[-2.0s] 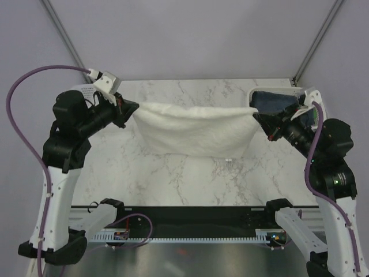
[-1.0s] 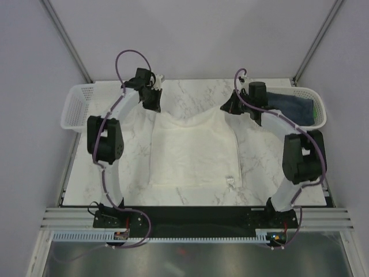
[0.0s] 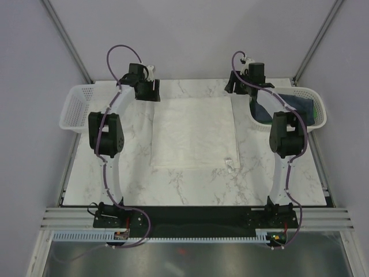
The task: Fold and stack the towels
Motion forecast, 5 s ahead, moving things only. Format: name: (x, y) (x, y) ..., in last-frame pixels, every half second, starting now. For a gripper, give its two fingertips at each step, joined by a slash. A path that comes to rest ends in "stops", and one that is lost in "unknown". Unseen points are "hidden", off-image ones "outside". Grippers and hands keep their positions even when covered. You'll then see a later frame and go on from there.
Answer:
robot's left gripper: (149, 99)/(160, 100) (144, 123)/(155, 123) (148, 157)/(159, 156) (150, 163)/(160, 161) (148, 162)/(155, 160) (149, 164)/(154, 162) (153, 161)/(154, 161) (154, 156)/(154, 155) (155, 161)/(155, 161) (154, 168)/(154, 168) (153, 143)/(153, 143)
robot's right gripper: (226, 89)/(236, 89) (226, 123)/(233, 125) (236, 153)/(242, 156) (233, 159)/(239, 162) (235, 160)/(235, 160) (236, 161)/(236, 161) (236, 161)/(236, 161) (236, 154)/(236, 154) (239, 153)/(239, 153) (240, 169)/(240, 169) (240, 140)/(240, 140)

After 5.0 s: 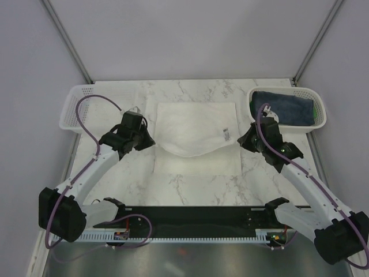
white towel: (197, 131) (196, 141) (197, 144) (199, 146) (199, 147) (198, 147) (197, 147) (197, 147) (197, 147) (196, 146) (194, 144)
robot's left gripper: (153, 143)/(153, 143) (150, 172)/(150, 172) (150, 170)/(151, 170) (150, 173)/(151, 173) (146, 176)/(155, 173) (145, 128)/(157, 125) (160, 103)/(170, 105) (166, 97)/(175, 101) (168, 105)/(172, 108) (168, 108)/(168, 108) (165, 107)/(165, 107)
robot's right gripper: (240, 140)/(240, 140) (240, 178)/(240, 178) (239, 171)/(239, 171) (240, 183)/(240, 183) (236, 183)/(241, 186) (236, 145)/(249, 150) (230, 109)/(241, 107) (226, 114)/(235, 109) (225, 117)/(234, 111) (225, 117)/(233, 110) (224, 114)/(232, 108)

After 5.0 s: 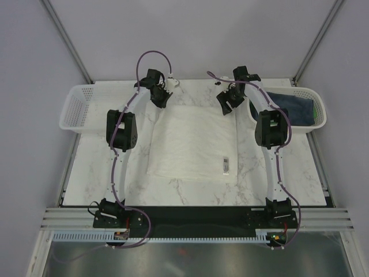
white towel: (194, 144) (194, 144) (194, 144) (194, 144) (194, 143) (194, 147) (193, 153) (193, 159) stops
robot's left gripper: (165, 107)/(165, 107) (160, 103)/(164, 107) (158, 103)/(164, 107) (159, 105)/(159, 105) (159, 101)/(159, 101) (154, 111)/(154, 111) (150, 127)/(150, 127) (150, 139)/(150, 139) (150, 151)/(150, 152) (142, 148)/(155, 148) (142, 164)/(152, 161)
robot's right gripper: (224, 114)/(232, 107) (227, 113)/(232, 108) (227, 114)/(232, 108) (228, 112)/(230, 110) (231, 106)/(231, 106) (237, 118)/(237, 118) (234, 141)/(234, 141) (234, 154)/(234, 154) (234, 162)/(240, 163) (235, 161)/(245, 167) (234, 172)/(242, 181)

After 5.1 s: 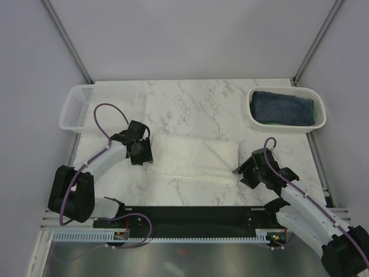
robot's left gripper: (143, 163)/(152, 161) (144, 164)/(147, 163) (140, 148)/(151, 145) (155, 150)/(165, 147) (155, 148)/(165, 145) (154, 148)/(164, 144) (153, 148)/(163, 144) (151, 150)/(162, 146) (148, 152)/(160, 148) (149, 151)/(161, 146) (143, 164)/(156, 158)
robot's right gripper: (234, 171)/(241, 180) (240, 174)/(240, 174) (238, 153)/(249, 159) (236, 149)/(245, 152) (235, 146)/(245, 149) (237, 150)/(237, 150) (236, 143)/(242, 144) (212, 161)/(214, 161) (218, 167)/(222, 168) (228, 170)/(233, 172) (229, 154)/(243, 158)

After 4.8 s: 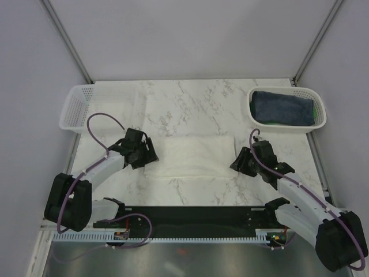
white towel: (190, 156) (191, 156) (191, 156) (192, 149) (201, 133) (217, 120) (245, 110) (261, 106) (274, 104) (281, 105) (284, 105)
robot's left gripper: (145, 164)/(157, 159) (143, 157)/(155, 152) (137, 146)/(150, 142) (128, 138)/(142, 135) (127, 137)/(142, 134) (130, 138)/(145, 135) (132, 138)/(147, 136) (134, 139)/(149, 137) (135, 140)/(150, 138) (136, 140)/(151, 139) (138, 140)/(154, 138)
robot's right gripper: (231, 166)/(238, 169) (231, 155)/(244, 157) (226, 155)/(233, 157) (228, 143)/(228, 143) (229, 114)/(229, 114) (245, 97)/(245, 97) (283, 99)/(283, 99) (302, 96)/(302, 96) (318, 95)/(318, 95) (324, 100)/(324, 100) (315, 91)/(327, 94)

